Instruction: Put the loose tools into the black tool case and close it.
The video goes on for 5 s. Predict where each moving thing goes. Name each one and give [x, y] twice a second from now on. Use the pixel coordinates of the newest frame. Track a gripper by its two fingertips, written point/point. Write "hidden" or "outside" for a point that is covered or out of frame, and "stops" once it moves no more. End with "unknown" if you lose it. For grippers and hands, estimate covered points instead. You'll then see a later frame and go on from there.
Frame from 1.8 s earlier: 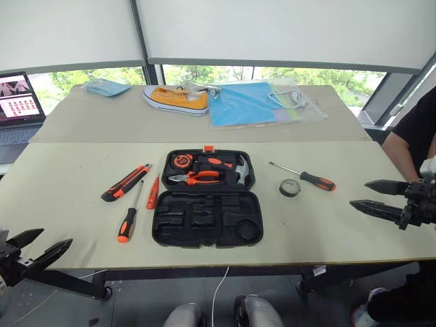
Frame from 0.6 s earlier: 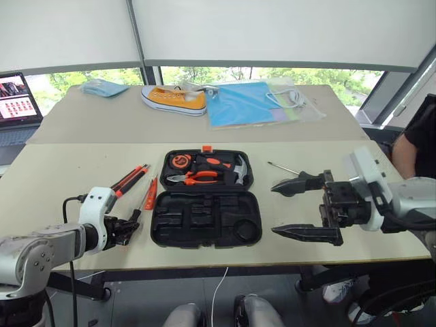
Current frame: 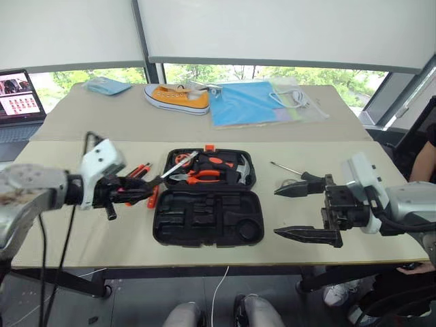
black and orange flathead screwdriver: [158, 180] [193, 191] [194, 193] [196, 195] [196, 196] [197, 199] [199, 199] [200, 199] [199, 199] [196, 199] [193, 199]
black and orange Phillips screwdriver: [307, 178] [307, 178] [309, 177] [311, 176] [311, 176] [311, 176] [311, 176] [311, 176] [309, 176] [306, 175] [290, 174]
left gripper: [153, 185]/[152, 193] [188, 190]/[184, 197] [191, 191]/[187, 198] [195, 191]/[192, 196] [199, 190]/[196, 193] [200, 193]/[197, 195] [203, 192]/[200, 195] [205, 194]/[202, 197] [203, 168]/[203, 180] [204, 159]/[203, 183] [198, 171]/[196, 202]
right gripper: [274, 193]/[273, 231] [275, 189]/[269, 224] [274, 189]/[267, 223] [275, 188]/[266, 221] [278, 189]/[269, 220] [282, 191]/[271, 218] [284, 192]/[273, 219] [285, 194]/[273, 221] [307, 188]/[291, 213] [330, 177]/[311, 196] [312, 173]/[300, 189]

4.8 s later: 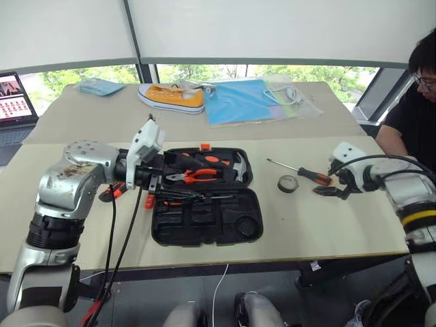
black and orange Phillips screwdriver: [305, 174] [267, 175] [233, 181] [216, 202] [219, 204] stops
orange voltage tester pen: [151, 193] [149, 194] [148, 194] [151, 191] [149, 193] [149, 193] [149, 193] [151, 192] [158, 187] [151, 190] [144, 187]
orange and black utility knife: [123, 183] [121, 184] [120, 184] [124, 182] [121, 183] [121, 183] [120, 183] [122, 182] [131, 177] [125, 181] [125, 181]
left gripper: [208, 167]/[206, 197] [183, 178]/[181, 209] [161, 187]/[160, 218] [158, 186]/[156, 217] [164, 181]/[162, 212] [165, 181]/[163, 211] [153, 186]/[156, 212] [94, 205]/[117, 218] [108, 190]/[132, 199] [147, 171]/[158, 187] [146, 185]/[149, 189]
right gripper: [328, 172]/[313, 190] [288, 174]/[281, 187] [252, 180]/[252, 189] [234, 195]/[237, 207] [227, 194]/[228, 206] [215, 193]/[220, 200] [219, 194]/[220, 201] [239, 170]/[234, 192] [244, 179]/[237, 209] [247, 186]/[236, 216] [251, 187]/[240, 217]

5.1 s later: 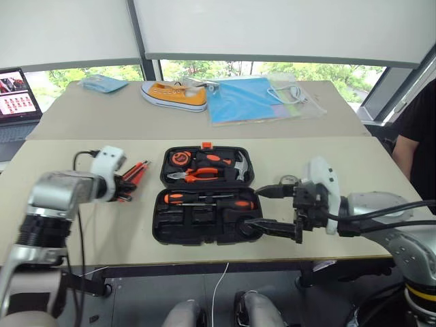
orange voltage tester pen: [132, 183] [153, 193] [174, 202] [190, 209] [190, 208] [190, 209] stops
orange and black utility knife: [125, 181] [128, 179] [130, 177] stops
left gripper: [134, 184]/[136, 188] [153, 192]/[153, 197] [171, 200]/[170, 206] [188, 204]/[184, 215] [190, 198]/[184, 214] [188, 200]/[185, 205] [189, 204]/[187, 207] [192, 206]/[190, 209] [196, 207]/[194, 211] [196, 208]/[193, 214] [194, 204]/[191, 216]
right gripper: [254, 192]/[243, 222] [256, 197]/[244, 226] [258, 201]/[246, 231] [259, 205]/[247, 234] stops

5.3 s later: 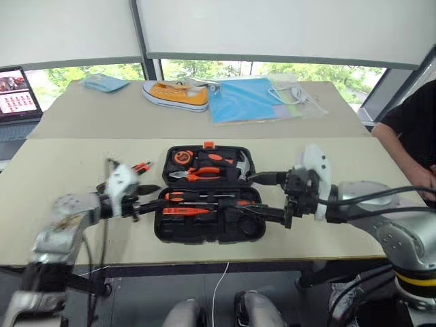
orange and black utility knife: [125, 178] [130, 176] [136, 172] [150, 162] [194, 212] [203, 224] stops
roll of black tape: hidden hidden hidden [296, 185] [296, 185] [299, 186] [300, 186] [300, 186] [299, 186] [298, 186] [290, 192]
left gripper: [161, 187]/[170, 202] [99, 177]/[118, 194] [119, 158]/[129, 175] [143, 157]/[146, 171] [186, 205]/[182, 221] [198, 211]/[193, 237] [200, 212]/[194, 235] [200, 217]/[196, 228] [203, 202]/[201, 217] [208, 187]/[204, 211] [202, 182]/[198, 207]
right gripper: [247, 178]/[236, 207] [235, 180]/[228, 210] [240, 187]/[233, 219] [254, 201]/[245, 233] [259, 206]/[249, 241] [261, 207]/[249, 239] [264, 205]/[250, 235] [268, 201]/[252, 231] [289, 187]/[275, 207] [291, 187]/[281, 197] [289, 187]/[284, 191]

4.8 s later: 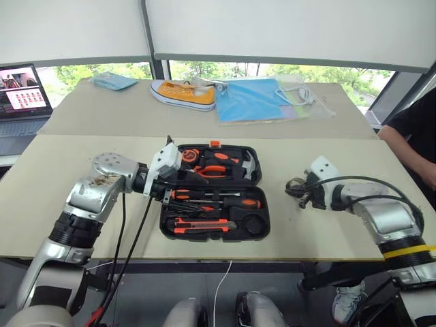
black tool case: [216, 193] [216, 193] [216, 193] [216, 193] [220, 201] [225, 208] [223, 210] [221, 209] [223, 199] [229, 175] [230, 170]
black and orange flathead screwdriver: [202, 194] [202, 194] [202, 194] [202, 194] [206, 201] [210, 208] [208, 210] [206, 210] [208, 202] [214, 185] [213, 181]
black and orange Phillips screwdriver: [229, 203] [229, 203] [229, 203] [229, 203] [233, 210] [237, 217] [236, 218] [234, 217] [235, 210] [239, 193] [238, 190]
orange voltage tester pen: [194, 208] [194, 208] [194, 208] [194, 208] [198, 216] [201, 224] [199, 227] [198, 227] [200, 218] [206, 198] [205, 192]
orange and black utility knife: [202, 225] [202, 225] [202, 225] [202, 225] [207, 234] [211, 243] [210, 246] [208, 246] [210, 236] [214, 214] [211, 208]
roll of black tape: [296, 187] [282, 201] [267, 215] [255, 225] [261, 233] [267, 241] [267, 242] [265, 242] [264, 233] [266, 213] [261, 213]
left gripper: [209, 181]/[204, 209] [192, 184]/[189, 203] [175, 186]/[173, 196] [161, 191]/[159, 194] [165, 203]/[164, 206] [169, 214]/[168, 217] [171, 188]/[181, 193] [176, 173]/[183, 177] [176, 164]/[179, 168] [183, 145]/[184, 149] [153, 143]/[166, 151]
right gripper: [290, 187]/[285, 191] [287, 187]/[283, 191] [283, 188]/[281, 191] [274, 196]/[274, 198] [277, 202]/[277, 204] [281, 208]/[281, 211] [279, 181]/[265, 188] [268, 171]/[258, 176] [266, 166]/[263, 171] [275, 152]/[273, 156] [295, 157]/[285, 165]

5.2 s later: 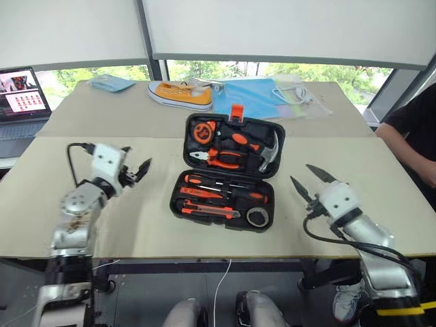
black tool case: [228, 172] [232, 182] [229, 183] [230, 172] [233, 153] [227, 171] [228, 186] [234, 188] [235, 183] [238, 184] [247, 188]
black and orange flathead screwdriver: [212, 183] [219, 181] [215, 182] [215, 176] [217, 166] [213, 170] hidden hidden hidden hidden hidden
black and orange Phillips screwdriver: [236, 193] [243, 191] [240, 193] [240, 187] [242, 175] [236, 179] hidden hidden hidden hidden hidden
orange voltage tester pen: [203, 193] [209, 191] [206, 194] [206, 188] [208, 178] [204, 181] hidden hidden hidden hidden hidden
orange and black utility knife: [208, 210] [214, 206] [211, 210] [212, 204] [215, 195] [209, 196] hidden hidden hidden hidden hidden
roll of black tape: [258, 217] [263, 215] [261, 218] [262, 210] [264, 199] [258, 200] hidden hidden hidden hidden hidden
left gripper: [131, 147]/[152, 158] [138, 153]/[161, 162] [186, 152]/[193, 156] [193, 142]/[196, 146] [189, 127]/[190, 131] [170, 148]/[174, 154] [145, 159]/[154, 168] [203, 148]/[204, 151] [205, 165]/[205, 169] [198, 148]/[198, 151] [204, 166]/[204, 169]
right gripper: [306, 164]/[290, 176] [302, 162]/[281, 172] [279, 158]/[272, 162] [277, 147]/[274, 150] [283, 130]/[280, 134] [285, 162]/[282, 167] [291, 204]/[284, 214] [266, 230]/[266, 232] [284, 202]/[284, 205] [277, 213]/[277, 216] [275, 206]/[275, 210]

